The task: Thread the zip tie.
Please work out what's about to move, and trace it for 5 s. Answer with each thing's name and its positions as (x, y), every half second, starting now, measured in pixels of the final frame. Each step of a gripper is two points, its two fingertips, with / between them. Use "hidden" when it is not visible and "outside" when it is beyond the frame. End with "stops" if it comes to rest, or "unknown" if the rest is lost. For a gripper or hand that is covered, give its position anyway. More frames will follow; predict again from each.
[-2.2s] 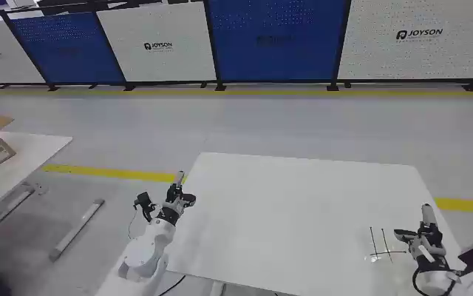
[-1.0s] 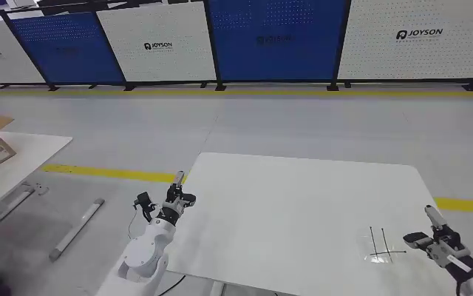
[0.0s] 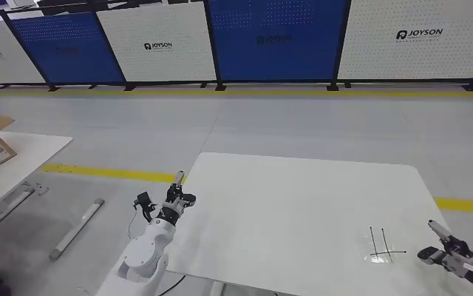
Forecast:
black zip tie: (388, 252) (388, 252) (388, 252) (388, 252) (388, 252) (388, 252) (388, 252) (393, 246) (396, 243) (397, 240) (375, 237)
robot's right gripper: (431, 221)/(420, 251) (418, 229)/(415, 256) (414, 229)/(414, 255) (407, 233)/(409, 255) (402, 242)/(405, 257) (399, 243)/(401, 253) (399, 245)/(401, 252) (401, 247)/(401, 247) (414, 244)/(414, 245) (414, 237)/(414, 238) (392, 234)/(392, 235)

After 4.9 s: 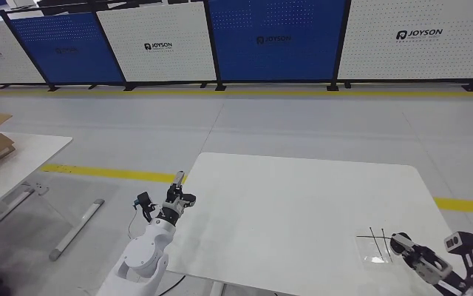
black zip tie: (375, 237) (370, 235) (364, 234) (363, 234) (353, 232) (342, 230) (327, 228) (311, 226) (302, 222) (300, 224) (300, 227)
robot's left gripper: (190, 195)/(181, 170) (190, 195)/(181, 170) (190, 194)/(181, 169) (230, 204)/(233, 181) (239, 208)/(242, 187) (264, 221)/(265, 201) (277, 238)/(282, 224) (278, 238)/(290, 227) stops
robot's right gripper: (392, 234)/(391, 235) (383, 233)/(382, 234) (379, 234)/(379, 234) (379, 234)/(379, 234) (364, 231)/(364, 231) (352, 228)/(352, 229) (336, 227)/(336, 227) (329, 224)/(329, 224) (313, 220)/(313, 220) (313, 220)/(313, 220) (313, 225)/(312, 225)

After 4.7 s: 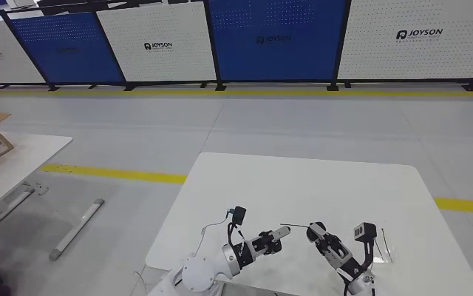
robot's left gripper: (278, 238)/(290, 227) (279, 231)/(287, 216) (283, 235)/(296, 220) (285, 232)/(295, 216) (284, 230)/(297, 214) (290, 227)/(298, 216) (295, 223)/(295, 223) (292, 228)/(298, 221) (295, 225)/(295, 224) stops

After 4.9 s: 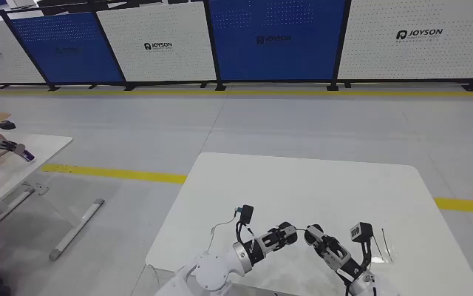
black zip tie: (295, 229) (284, 221) (274, 213) (263, 205) (254, 198) (248, 185) (262, 195) (267, 212) (270, 219) (269, 223) (272, 222)
robot's left gripper: (296, 226)/(297, 226) (297, 226)/(297, 226) (276, 227)/(276, 226) (266, 202)/(266, 201) (257, 195)/(256, 195) (246, 181)/(246, 181) (265, 192)/(264, 192) (270, 208)/(270, 208) (274, 219)/(274, 218) (273, 222)/(273, 222) (278, 220)/(278, 220)
robot's right gripper: (307, 226)/(306, 226) (306, 225)/(306, 227) (346, 222)/(321, 237) stops

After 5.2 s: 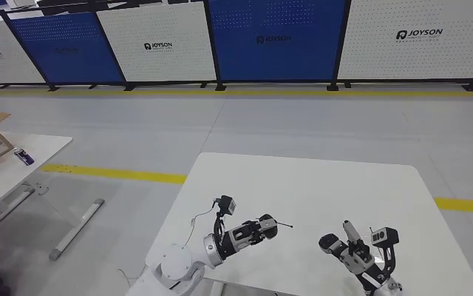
black zip tie: (274, 222) (266, 211) (277, 223) (276, 218) stops
robot's left gripper: (277, 219)/(277, 219) (268, 207)/(268, 207) (281, 220)/(281, 220) (283, 224)/(283, 224) (279, 212)/(279, 212) stops
robot's right gripper: (346, 222)/(321, 237) (346, 222)/(321, 237) (346, 222)/(321, 237) (346, 222)/(321, 237) (346, 222)/(321, 237) (347, 215)/(332, 231) (345, 212)/(340, 231) (380, 210)/(394, 236) (378, 209)/(394, 237) (376, 218)/(410, 240) (375, 219)/(410, 241)

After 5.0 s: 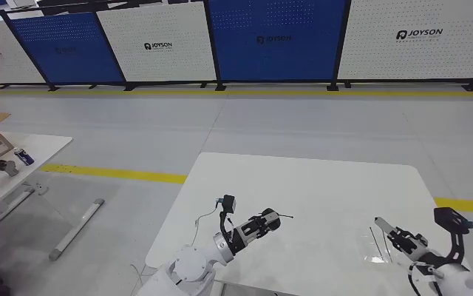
robot's right gripper: (375, 219)/(410, 241) (371, 238)/(415, 241) (364, 245)/(404, 242) (356, 244)/(393, 238) (360, 242)/(399, 237) (361, 244)/(401, 237) (356, 240)/(395, 232) (366, 241)/(386, 239) (369, 243)/(382, 242) stops

